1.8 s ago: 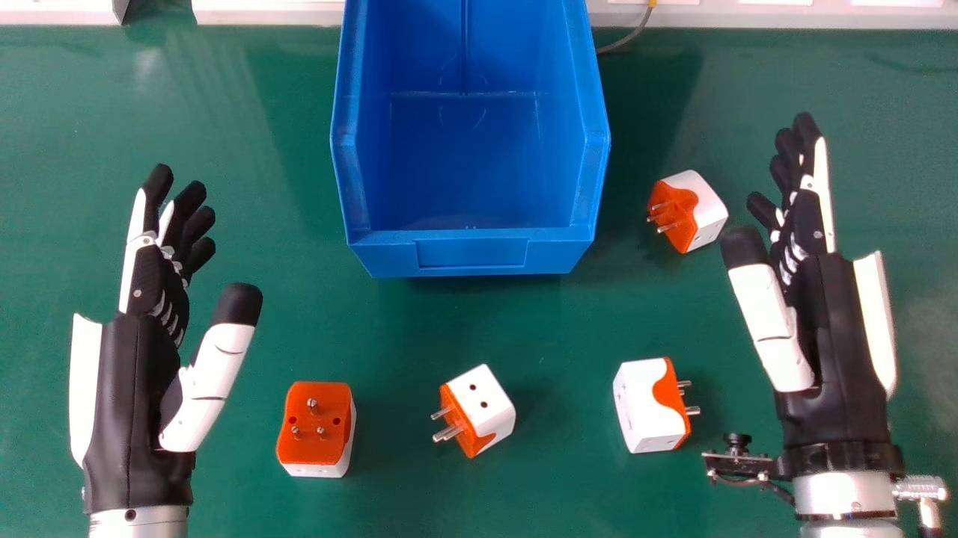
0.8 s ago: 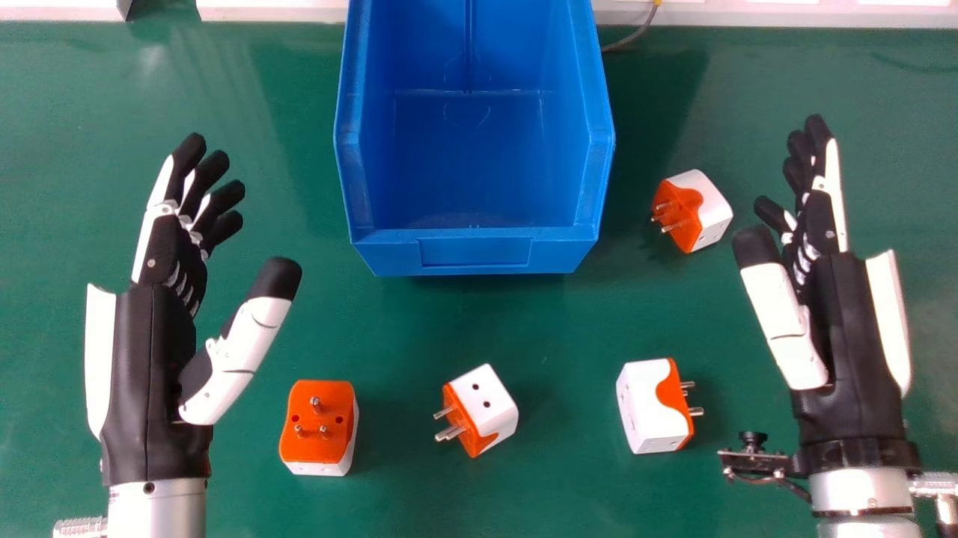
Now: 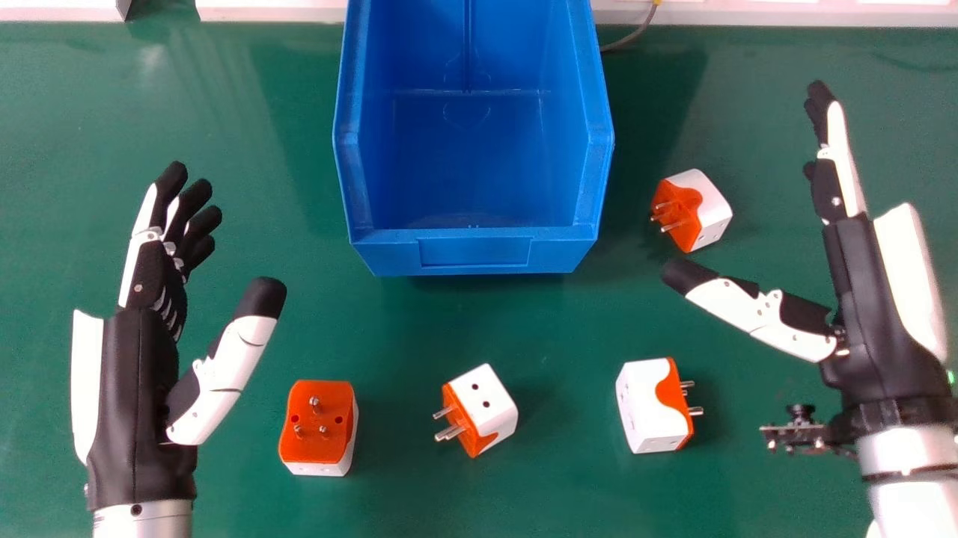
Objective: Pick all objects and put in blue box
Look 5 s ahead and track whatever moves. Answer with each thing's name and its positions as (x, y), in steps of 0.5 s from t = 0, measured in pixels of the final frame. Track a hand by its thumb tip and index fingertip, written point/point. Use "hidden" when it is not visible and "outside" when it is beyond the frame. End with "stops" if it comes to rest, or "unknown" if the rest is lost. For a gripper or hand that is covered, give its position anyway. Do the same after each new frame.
left robot hand: (268, 287)/(177, 169) (205, 282)/(154, 182) (199, 281)/(150, 182) (198, 280)/(148, 179) (195, 277)/(144, 173) (190, 278)/(134, 175) (189, 282)/(130, 181) (191, 287)/(132, 185) (190, 291)/(130, 189) (187, 293)/(123, 191) (181, 290)/(121, 187)
right robot hand: (672, 271)/(817, 88) (662, 262)/(790, 63) (651, 272)/(737, 93) (665, 263)/(729, 98) (695, 254)/(735, 96) (728, 254)/(737, 96) (736, 259)/(721, 106) (731, 262)/(698, 118) (728, 265)/(682, 128) (729, 266)/(677, 135) (730, 274)/(674, 148)

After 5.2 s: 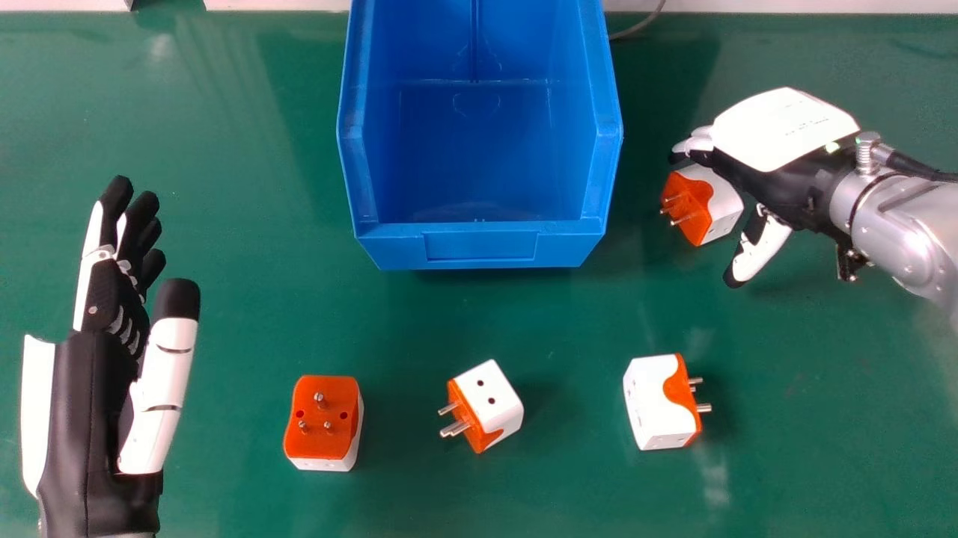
left robot hand: (178, 287)/(121, 184) (168, 287)/(106, 184) (159, 293)/(99, 188) (156, 296)/(97, 193) (141, 303)/(84, 200) (128, 307)/(69, 202) (115, 300)/(56, 196) (111, 302)/(50, 197) (108, 306)/(47, 200) (111, 305)/(49, 199) (117, 302)/(59, 196)
right robot hand: (730, 279)/(674, 155) (733, 285)/(675, 164) (728, 279)/(672, 160) (720, 275)/(668, 157) (721, 271)/(669, 155) (721, 261)/(671, 155) (710, 244)/(674, 160) (701, 232)/(679, 165) (699, 230)/(681, 167) (705, 233)/(685, 172) (709, 231)/(677, 160)

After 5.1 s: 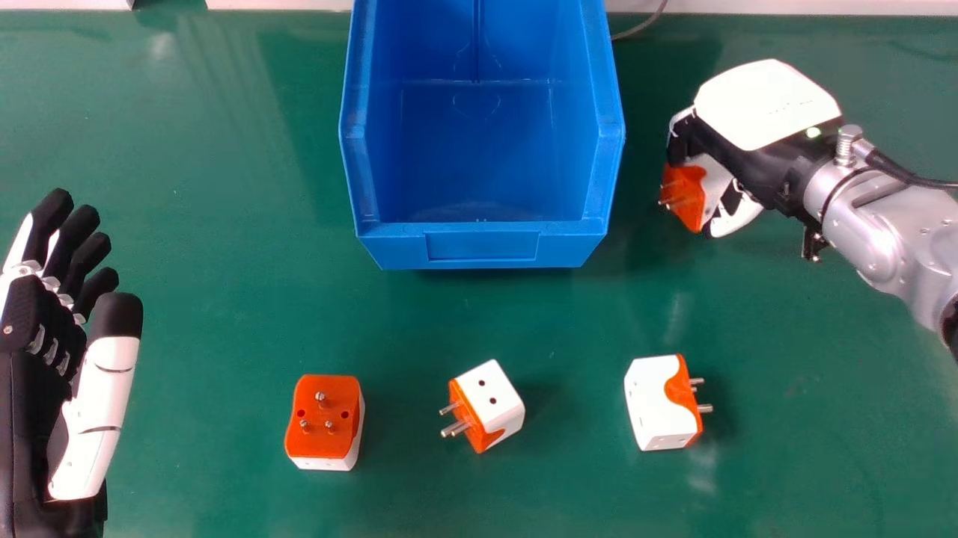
orange and white plug adapter: (696, 191) (695, 199) (695, 199) (693, 199) (692, 199) (692, 203) (689, 210) (687, 216) (694, 211) (706, 199) (699, 215)
left robot hand: (118, 302)/(61, 196) (127, 293)/(70, 188) (132, 285)/(73, 178) (118, 293)/(58, 184) (105, 300)/(43, 189) (88, 306)/(25, 194) (71, 303)/(8, 191) (63, 298)/(2, 185) (69, 295)/(7, 183) (81, 292)/(17, 184) (97, 282)/(34, 174)
right robot hand: (709, 230)/(675, 157) (721, 226)/(678, 139) (723, 218)/(681, 131) (717, 226)/(677, 141) (710, 234)/(673, 150) (704, 240)/(670, 159) (698, 244)/(667, 166) (696, 252)/(668, 171) (706, 249)/(677, 166) (719, 239)/(689, 153) (714, 260)/(683, 166)

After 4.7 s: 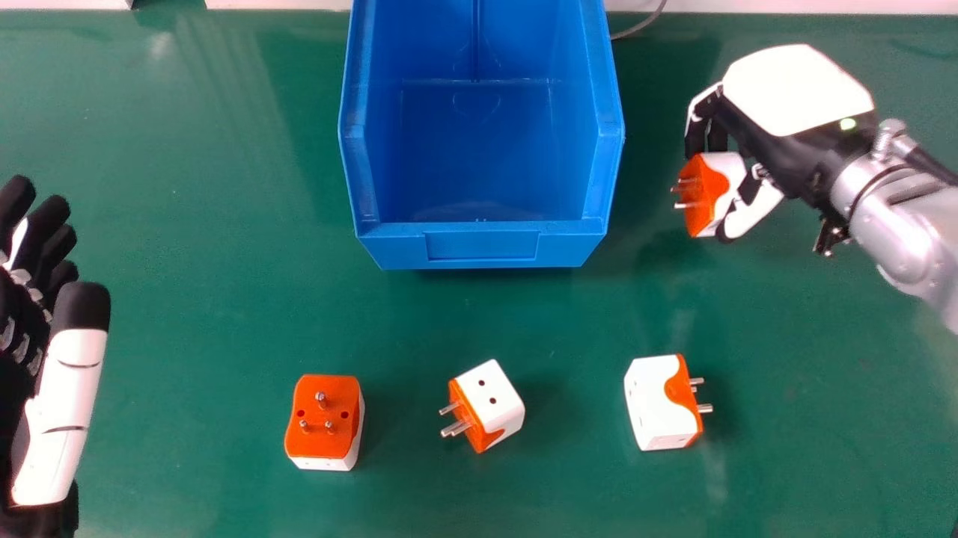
orange and white plug adapter: (711, 194) (691, 230) (671, 265) (651, 300) (555, 288) (458, 276) (439, 165) (442, 151) (446, 138) (452, 138) (439, 118)
left robot hand: (85, 291)/(21, 184) (105, 275)/(42, 167) (125, 260)/(63, 150) (145, 244)/(84, 133) (150, 244)/(90, 134) (156, 245)/(96, 136) (151, 245)/(94, 135) (154, 250)/(94, 141) (157, 256)/(93, 148) (169, 256)/(103, 148) (181, 262)/(117, 158)
right robot hand: (724, 235)/(695, 148) (707, 276)/(675, 178) (690, 318)/(655, 209) (672, 360)/(635, 239) (584, 344)/(531, 232) (495, 329)/(427, 224) (467, 216)/(409, 113) (465, 200)/(415, 100) (463, 184)/(421, 88) (467, 181)/(428, 87) (451, 161)/(415, 66)

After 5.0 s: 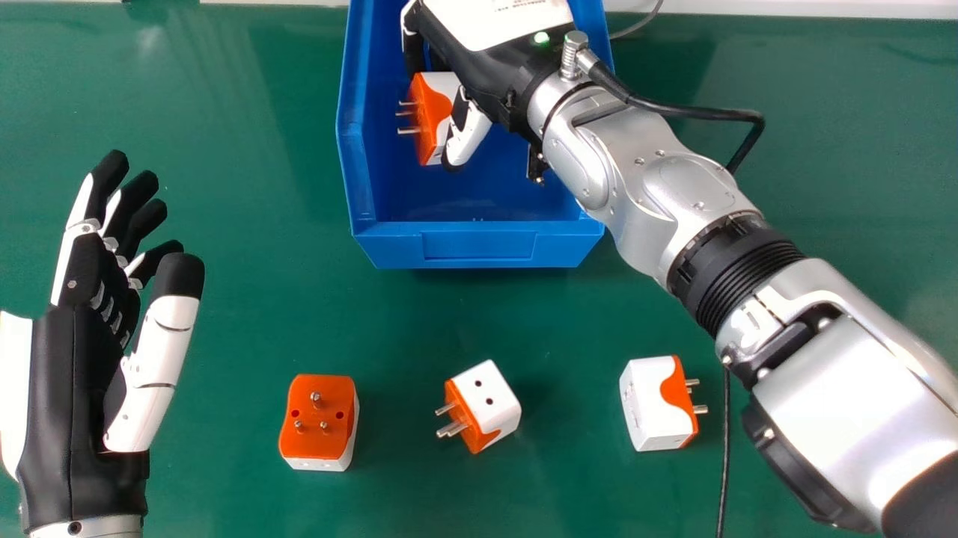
orange and white plug adapter: (439, 118) (445, 129) (441, 167) (439, 186) (437, 191) (435, 197) (434, 199) (433, 204) stops
left robot hand: (181, 262)/(117, 158) (181, 267)/(121, 166) (174, 264)/(113, 163) (177, 261)/(116, 158) (187, 257)/(126, 153) (198, 253)/(137, 147) (205, 254)/(143, 148) (210, 259)/(151, 151) (205, 262)/(146, 153) (196, 265)/(138, 159) (189, 271)/(133, 167)
right robot hand: (451, 161)/(415, 66) (454, 170)/(422, 72) (454, 167)/(409, 40) (448, 153)/(406, 22) (439, 132)/(408, 13) (430, 110)/(411, 4) (447, 189)/(404, 33) (479, 336)/(421, 131) (556, 446)/(505, 243) (624, 489)/(593, 276) (666, 505)/(665, 263)

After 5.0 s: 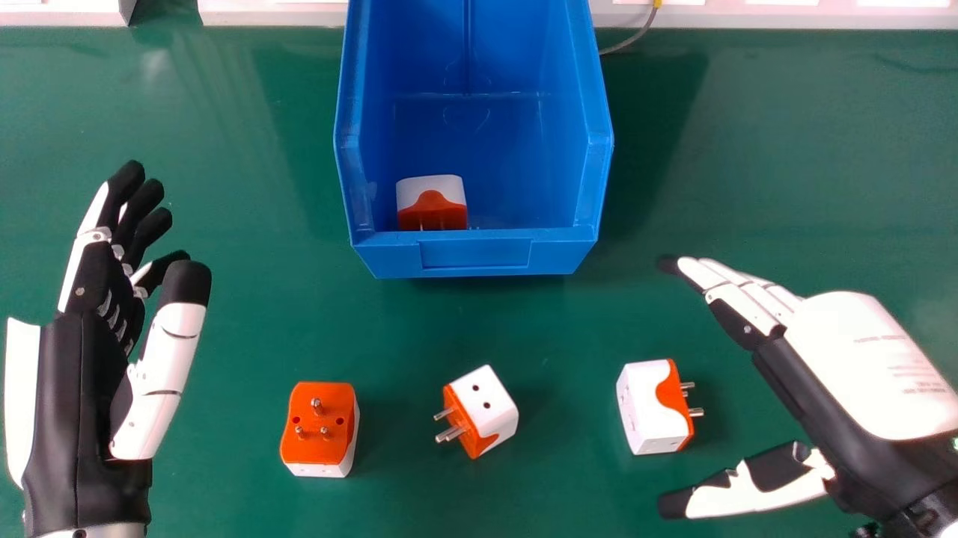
left robot hand: (189, 271)/(133, 167) (190, 273)/(135, 170) (189, 267)/(132, 163) (180, 265)/(123, 163) (172, 263)/(115, 162) (163, 260)/(104, 158) (154, 258)/(93, 155) stops
right robot hand: (666, 505)/(665, 263) (677, 513)/(672, 279) (636, 498)/(656, 260) (651, 499)/(645, 270) (665, 500)/(636, 282) (674, 494)/(634, 302) (682, 488)/(632, 322) (682, 482)/(631, 327) (678, 475)/(630, 326) (672, 468)/(628, 323) (673, 464)/(630, 327)

